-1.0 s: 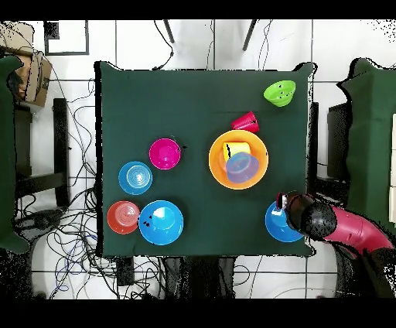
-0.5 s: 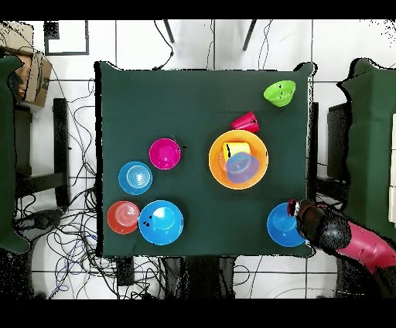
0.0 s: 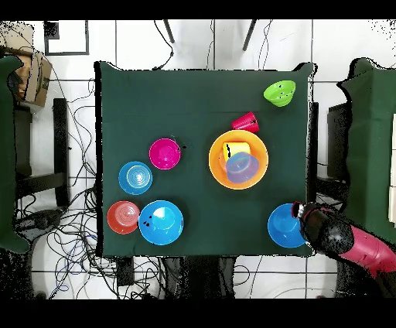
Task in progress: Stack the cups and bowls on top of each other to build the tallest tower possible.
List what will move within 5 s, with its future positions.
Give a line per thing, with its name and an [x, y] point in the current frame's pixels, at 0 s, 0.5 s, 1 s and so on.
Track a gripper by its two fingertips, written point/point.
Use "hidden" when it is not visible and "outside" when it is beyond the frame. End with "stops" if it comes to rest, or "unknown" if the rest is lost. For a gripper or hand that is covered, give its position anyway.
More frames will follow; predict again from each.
gripper: [296, 202]/[308, 204] [297, 202]/[308, 205] [299, 210]/[311, 212] [304, 214]/[316, 216] [301, 211]/[314, 213] [297, 207]/[310, 208] [284, 200]/[296, 200] [277, 197]/[288, 197] [278, 201]/[289, 201] [286, 200]/[298, 200] [307, 195]/[320, 197]

